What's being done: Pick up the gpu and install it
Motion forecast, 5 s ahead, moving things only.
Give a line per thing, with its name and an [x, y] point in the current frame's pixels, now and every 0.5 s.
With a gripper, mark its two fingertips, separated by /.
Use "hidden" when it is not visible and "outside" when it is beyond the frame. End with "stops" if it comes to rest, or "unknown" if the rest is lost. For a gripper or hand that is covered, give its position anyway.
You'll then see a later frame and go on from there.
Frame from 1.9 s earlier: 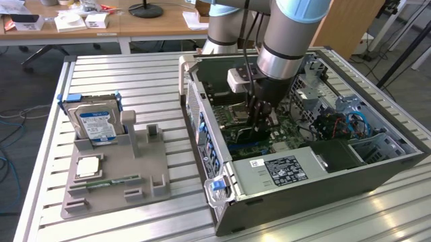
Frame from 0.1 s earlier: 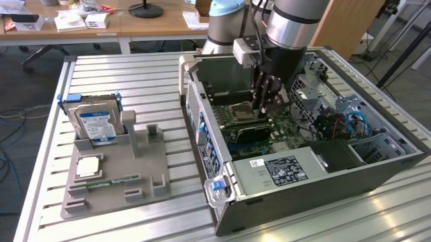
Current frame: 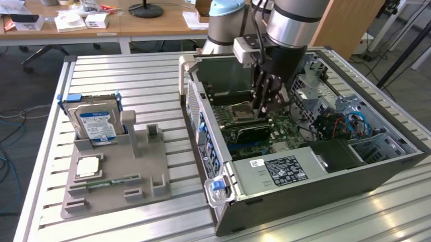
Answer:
gripper: [256, 109]/[261, 117] [258, 105]/[262, 113] [258, 102]/[263, 110] [258, 102]/[263, 110] [258, 102]/[263, 110] [258, 102]/[263, 110] [259, 104]/[262, 108] [261, 106]/[261, 106] [261, 106]/[261, 106] [260, 109]/[260, 109] [259, 112]/[259, 112]

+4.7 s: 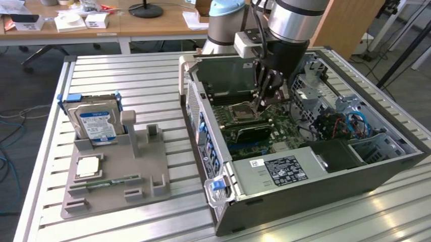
gripper: [259, 110]/[259, 110] [258, 113]/[258, 113] [257, 115]/[257, 115] [257, 118]/[257, 118] [256, 119]/[256, 120] [256, 120]/[256, 120] [253, 119]/[254, 119] [252, 119]/[252, 119] [251, 120]/[251, 121] stops

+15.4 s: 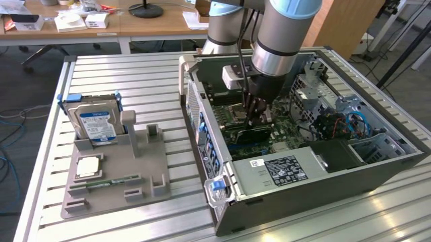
gripper: [248, 128]/[248, 128] [248, 128]/[248, 128] [248, 128]/[248, 128] [248, 128]/[248, 128] [248, 128]/[248, 128] [248, 127]/[248, 127] [249, 124]/[249, 124] [250, 122]/[250, 122] [251, 119]/[251, 119] [252, 115]/[252, 115] [253, 111]/[253, 111]

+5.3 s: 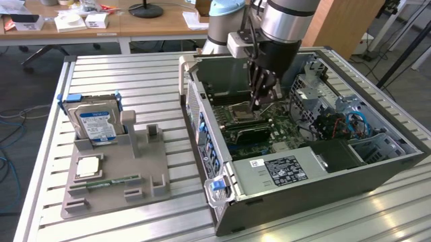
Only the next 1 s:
gripper: [254, 109]/[254, 109] [256, 105]/[256, 105] [257, 101]/[257, 101]

